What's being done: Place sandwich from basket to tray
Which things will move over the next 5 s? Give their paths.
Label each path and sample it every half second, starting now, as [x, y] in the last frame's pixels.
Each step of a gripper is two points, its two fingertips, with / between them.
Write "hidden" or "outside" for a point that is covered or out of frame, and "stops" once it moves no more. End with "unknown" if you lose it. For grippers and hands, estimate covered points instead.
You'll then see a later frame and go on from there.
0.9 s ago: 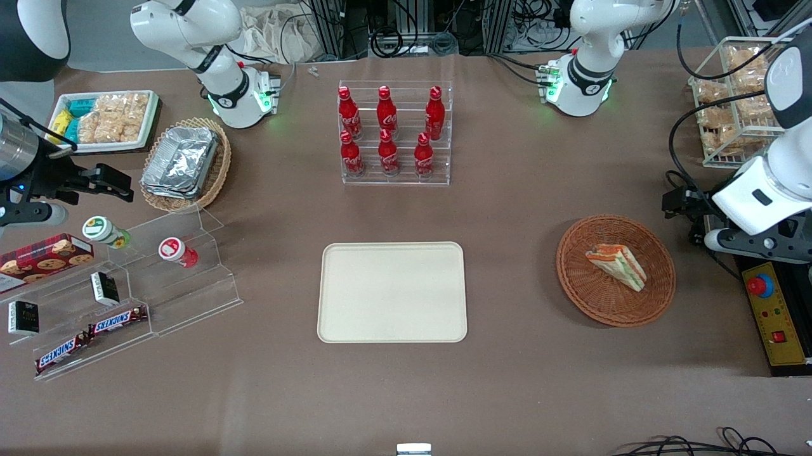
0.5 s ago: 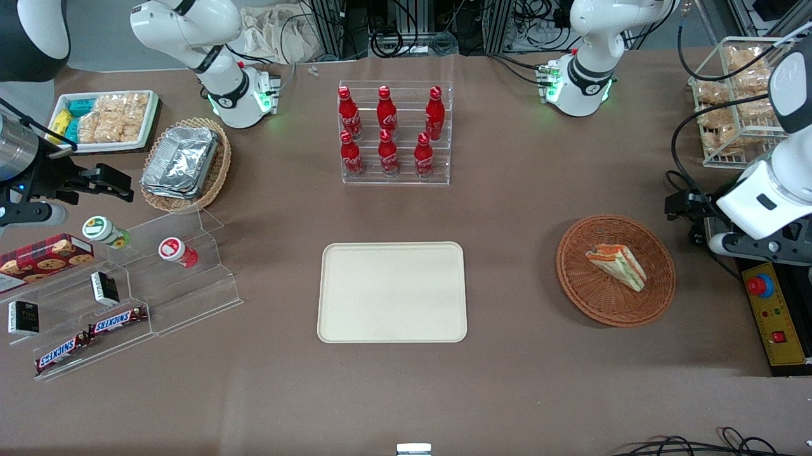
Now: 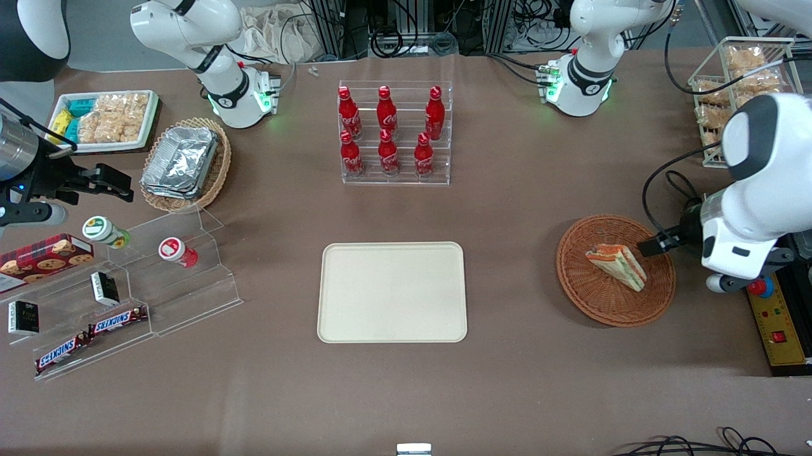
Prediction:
triangular wrapped sandwich: [618, 265] [618, 265] [618, 265] [618, 265] [621, 265] [633, 269] [634, 275] hidden hidden hidden [441, 286]
gripper: [646, 256]/[684, 236] [635, 269]/[657, 240] [625, 270]/[642, 241] [622, 277]/[636, 247] [623, 275]/[628, 260] [650, 276]/[654, 267] [613, 275]/[621, 271] [466, 277]/[473, 277] [439, 283]/[446, 283] [434, 296]/[465, 293] [512, 275]/[555, 264]

